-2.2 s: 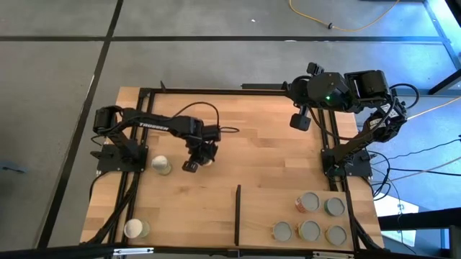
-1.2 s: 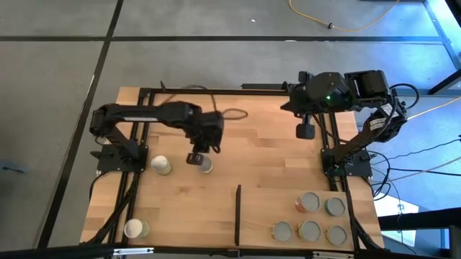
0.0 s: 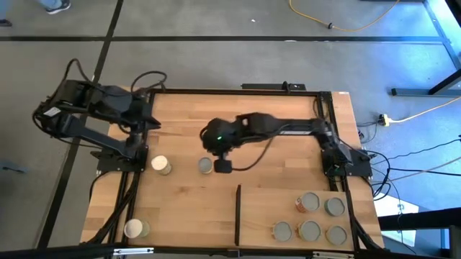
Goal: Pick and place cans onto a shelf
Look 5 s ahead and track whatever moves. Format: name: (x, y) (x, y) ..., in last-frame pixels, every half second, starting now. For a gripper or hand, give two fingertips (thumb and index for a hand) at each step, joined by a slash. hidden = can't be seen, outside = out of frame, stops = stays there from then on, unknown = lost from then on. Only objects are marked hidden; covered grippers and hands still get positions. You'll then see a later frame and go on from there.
can with grey metal top: (205, 165) (205, 165) (205, 165) (205, 165) (205, 165) (205, 165) (205, 165) (209, 162) (226, 167) (248, 186) (267, 202)
robot's left gripper: (161, 125)/(161, 127) (154, 123)/(153, 125) stops
robot's right gripper: (208, 152)/(208, 151) (206, 159)/(206, 157) (206, 156)/(207, 152) (204, 159)/(206, 156) (208, 161)/(210, 157) (207, 160)/(208, 159) (205, 159)/(205, 159) (209, 156)/(209, 155) (226, 156)/(226, 156) (257, 181)/(257, 181) (265, 193)/(265, 193)

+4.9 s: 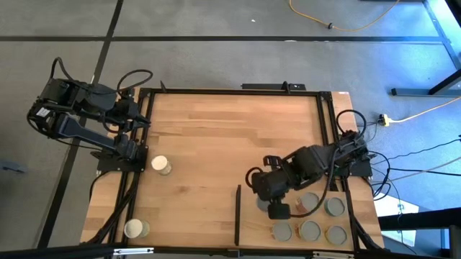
can with grey metal top: (265, 201) (272, 204) (275, 205) stops
robot's left gripper: (152, 124)/(152, 126) (152, 124)/(152, 126) (152, 124)/(152, 126) (152, 124)/(151, 126) (152, 124)/(151, 126) (152, 124)/(151, 126) (152, 124)/(151, 126) (152, 124)/(151, 126) (152, 124)/(151, 126) (148, 128)/(148, 130) (149, 140)/(149, 140)
robot's right gripper: (264, 194)/(264, 193) (272, 195)/(272, 194) (274, 198)/(274, 194) (269, 200)/(269, 196) (255, 208)/(254, 208) (260, 204)/(260, 204) (266, 202)/(266, 202) (266, 203)/(266, 203) (267, 204)/(267, 204) (258, 200)/(258, 200) (261, 165)/(261, 165)

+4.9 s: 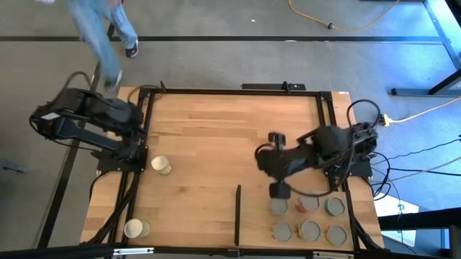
passer-by's hand: (110, 7)/(115, 6) (104, 45)/(109, 46) (55, 167)/(62, 168) outside outside outside outside outside outside outside outside
robot's left gripper: (148, 136)/(148, 138) (154, 155)/(154, 157) (160, 164)/(162, 165) (164, 165)/(165, 166) (163, 168)/(164, 170) (163, 169)/(164, 171) (157, 162)/(158, 164) (156, 161)/(157, 163) (157, 160)/(157, 160) (167, 164)/(167, 164) (194, 177)/(194, 177)
robot's right gripper: (259, 171)/(259, 171) (266, 160)/(266, 159) (268, 158)/(268, 158) (268, 158)/(268, 158) (268, 158)/(267, 158) (268, 158)/(267, 158) (267, 158)/(267, 158) (267, 158)/(267, 158) (267, 158)/(267, 158) (267, 158)/(267, 158) (264, 150)/(264, 149)

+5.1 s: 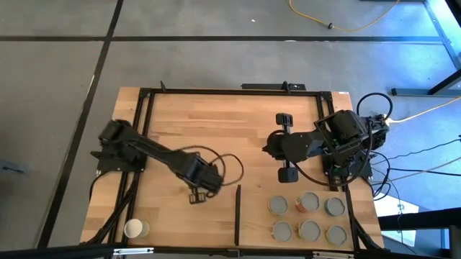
passer-by's hand: outside outside outside outside outside outside outside (24, 168)/(40, 156) (59, 68)/(73, 61) outside outside
robot's left gripper: (198, 180)/(198, 180) (204, 196)/(204, 197) (200, 197)/(200, 199) (205, 172)/(206, 174) (186, 144)/(187, 147) (173, 141)/(174, 144) (172, 145)/(172, 148) stops
robot's right gripper: (263, 150)/(263, 150) (262, 152)/(262, 152) (262, 153)/(262, 152) (262, 154)/(262, 154) (238, 154)/(238, 153) (206, 166)/(206, 161) (202, 181)/(202, 176) (202, 179)/(202, 174) (202, 181)/(202, 176) (203, 182)/(203, 178) (204, 181)/(204, 180)

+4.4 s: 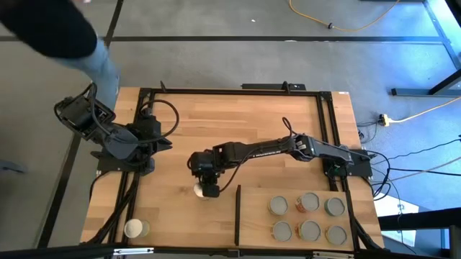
can with white top: (203, 190) (204, 190) (205, 191) (207, 187) (207, 187) (214, 184) (221, 180) (229, 182) (243, 201) (258, 221) (257, 228)
robot's right gripper: (203, 182)/(203, 178) (204, 181)/(204, 181) (204, 181)/(204, 181) (205, 179)/(205, 179) (205, 179)/(205, 179) (206, 174)/(206, 174) (216, 161)/(216, 161) (232, 170)/(232, 170) (254, 193)/(254, 193) (259, 211)/(259, 211) (255, 223)/(255, 223)

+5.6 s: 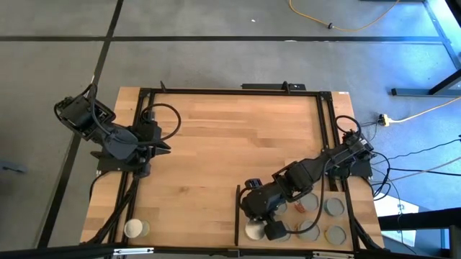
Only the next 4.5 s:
robot's left gripper: (170, 150)/(170, 153) (170, 150)/(170, 153) (170, 152)/(169, 155) (149, 175)/(148, 178) (133, 187)/(132, 189) (134, 211)/(133, 213) (136, 217)/(136, 219) (137, 217)/(136, 219) (138, 218)/(137, 220) (142, 218)/(142, 218)
robot's right gripper: (251, 219)/(251, 219) (252, 220)/(250, 217) (251, 221)/(248, 217) (250, 219)/(247, 214) (244, 207)/(242, 202) (242, 203)/(240, 198) stops

